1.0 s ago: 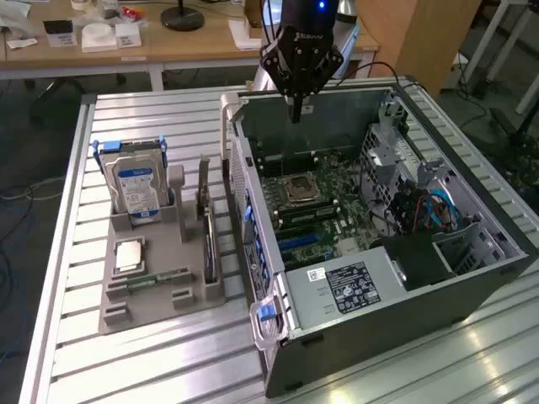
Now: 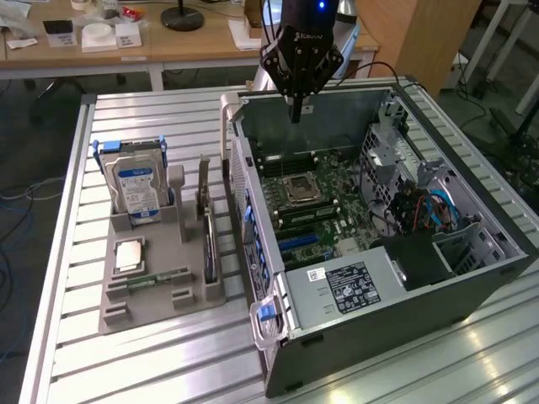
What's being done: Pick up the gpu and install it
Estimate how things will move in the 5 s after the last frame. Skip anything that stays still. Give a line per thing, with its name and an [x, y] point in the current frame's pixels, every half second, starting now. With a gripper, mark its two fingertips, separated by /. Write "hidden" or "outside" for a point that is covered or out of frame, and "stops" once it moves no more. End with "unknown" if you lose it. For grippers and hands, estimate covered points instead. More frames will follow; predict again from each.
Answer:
robot gripper: [293, 122]/[297, 122] [291, 122]/[295, 122] [289, 122]/[293, 122] [286, 123]/[291, 123] [284, 123]/[288, 123] [282, 123]/[286, 123] [280, 124]/[284, 123] [278, 124]/[282, 123] stops

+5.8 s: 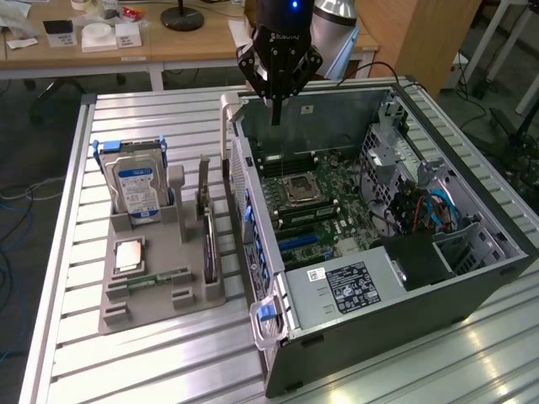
robot gripper: [273, 125]/[278, 125] [272, 125]/[277, 125] [271, 125]/[275, 125] [267, 125]/[272, 125] [261, 126]/[265, 126] [251, 127]/[256, 127] [241, 128]/[246, 128] [231, 129]/[236, 129] [222, 131]/[227, 130] [213, 131]/[218, 131] [206, 132]/[211, 132]

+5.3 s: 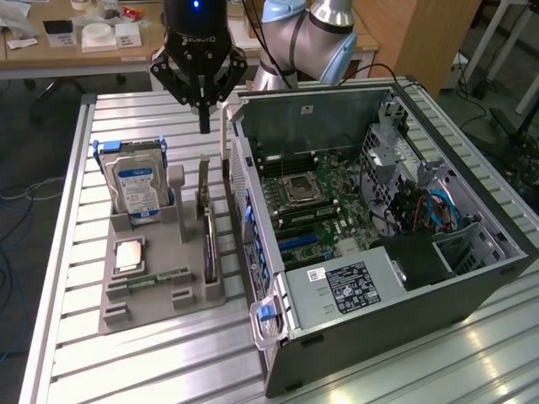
robot gripper: [202, 133]/[207, 132] [202, 133]/[207, 132] [202, 133]/[207, 133] [201, 136]/[207, 136] [201, 138]/[206, 138] [198, 142]/[203, 142] [196, 146]/[201, 146] [193, 151]/[199, 151] [192, 157]/[197, 157] [192, 166]/[198, 166] [193, 173]/[198, 172]

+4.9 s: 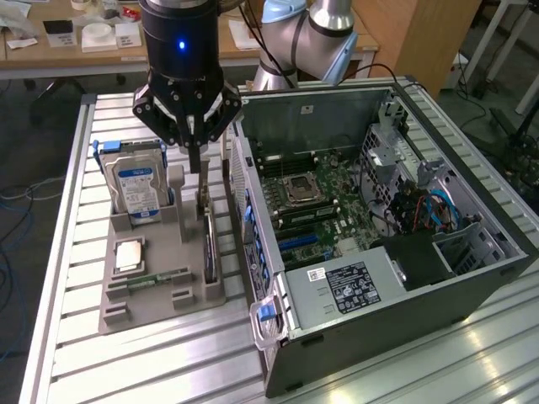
robot gripper: [193, 173]/[198, 172] [193, 173]/[198, 173] [193, 174]/[198, 174] [193, 176]/[198, 176] [193, 176]/[198, 176] [192, 177]/[200, 176] [188, 177]/[204, 175] [183, 178]/[209, 174] [183, 182]/[209, 179] [184, 186]/[209, 183] [184, 190]/[209, 187]

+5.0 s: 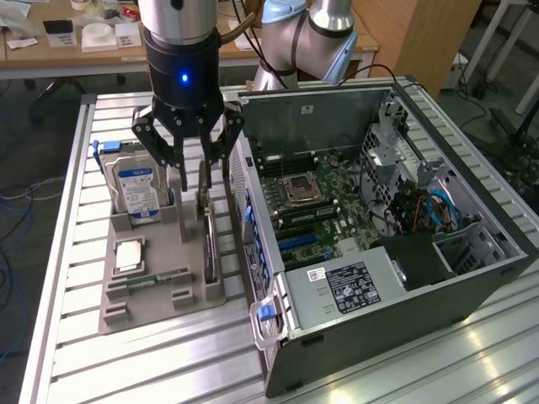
robot gripper: [184, 190]/[209, 187] [185, 194]/[209, 190] [186, 197]/[210, 194] [186, 200]/[210, 197] [186, 205]/[210, 202] [188, 209]/[212, 206] [190, 213]/[213, 210] [191, 217]/[214, 213] [192, 218]/[214, 215] [194, 223]/[216, 220] [195, 227]/[217, 224]

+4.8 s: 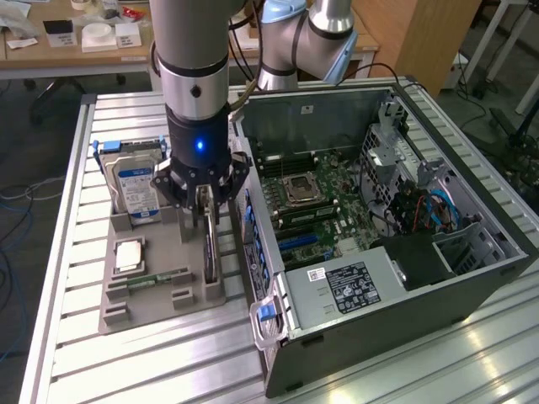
robot gripper: [195, 226]/[217, 224] [195, 227]/[217, 224] [195, 228]/[217, 225] [195, 229]/[217, 226] [196, 229]/[217, 226] [196, 229]/[217, 226] [197, 230]/[217, 228] [197, 232]/[217, 229] [197, 234]/[218, 231] stops

